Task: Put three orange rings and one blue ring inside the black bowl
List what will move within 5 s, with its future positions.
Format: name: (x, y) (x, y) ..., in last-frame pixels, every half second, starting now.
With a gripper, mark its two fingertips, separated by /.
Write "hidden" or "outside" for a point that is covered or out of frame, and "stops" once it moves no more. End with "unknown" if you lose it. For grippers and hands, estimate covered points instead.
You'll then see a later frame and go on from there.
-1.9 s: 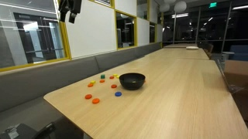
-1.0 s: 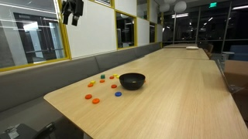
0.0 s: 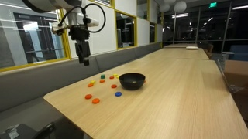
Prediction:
orange ring: (96, 101) (96, 101) (96, 101) (96, 101) (96, 101) (96, 101) (96, 101) (96, 101) (96, 101) (97, 98) (102, 88)
gripper: (87, 65)/(82, 63) (90, 82)/(89, 77) (86, 92)/(91, 85) (85, 101)/(92, 93) (87, 104)/(94, 95) (90, 103)/(97, 94) (92, 105)/(99, 96) (93, 107)/(100, 97) (92, 106)/(99, 97) (93, 105)/(98, 98) (95, 101)/(98, 97)

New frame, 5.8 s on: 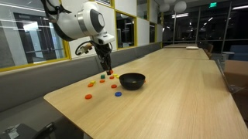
orange ring: (110, 72) (122, 72) (130, 78) hidden hidden hidden hidden hidden hidden hidden hidden
gripper: (110, 74)/(111, 71) (122, 74)/(122, 71) (130, 80)/(130, 77) (127, 80)/(127, 74) (115, 73)/(115, 68) (116, 80)/(110, 75) (123, 89)/(115, 84) (121, 94)/(114, 88) (120, 99)/(114, 92) (122, 98)/(117, 91) (121, 98)/(117, 91)

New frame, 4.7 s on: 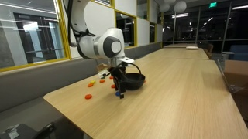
blue ring: (118, 94) (118, 94) (118, 94) (119, 93) (119, 85) (118, 76) (120, 73) (125, 77) hidden hidden hidden
gripper: (122, 98)/(117, 91) (121, 98)/(117, 91) (121, 98)/(117, 91) (121, 95)/(119, 92) (121, 92)/(119, 89) (120, 79)/(118, 76) (122, 74)/(120, 72) (127, 78)/(125, 76) (130, 80)/(127, 75) (115, 77)/(113, 73) (101, 79)/(100, 75)

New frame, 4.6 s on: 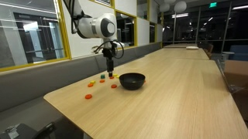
red-orange ring: (114, 86) (114, 86) (114, 86) (114, 86) (114, 86) (114, 86) (114, 86) (114, 86) (114, 85) (115, 79) (118, 71)
gripper: (111, 77)/(109, 72) (101, 81)/(99, 76) (101, 86)/(100, 82) (107, 87)/(106, 82) (110, 90)/(109, 84) (113, 89)/(112, 84) (116, 89)/(113, 83) (115, 89)/(114, 85) (115, 88)/(114, 85) (115, 80)/(114, 77) (118, 71)/(117, 69)

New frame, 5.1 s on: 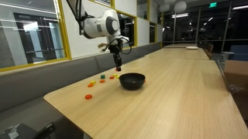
red-orange ring: (118, 69) (130, 74) hidden hidden hidden hidden hidden hidden hidden hidden hidden
gripper: (120, 71)/(119, 69) (133, 76)/(131, 74) (134, 79)/(130, 76) (120, 76)/(117, 72) (104, 77)/(101, 73) (88, 83)/(87, 78) (81, 90)/(80, 83) (80, 93)/(79, 86) (85, 96)/(84, 89) (90, 98)/(88, 91) (90, 100)/(89, 92)

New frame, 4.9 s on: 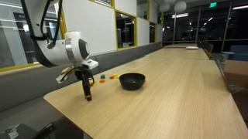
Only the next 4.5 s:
red-orange ring: (88, 97) (88, 97) (88, 97) (89, 96) (89, 95) (96, 85) (109, 72) (123, 70) (130, 76) hidden
gripper: (90, 100)/(89, 93) (90, 99)/(89, 92) (89, 99)/(89, 92) (90, 99)/(89, 94) (90, 97)/(90, 94) (96, 87)/(95, 84) (110, 73)/(109, 70) (126, 72)/(124, 70) (133, 78)/(131, 75) (136, 75)/(133, 70)

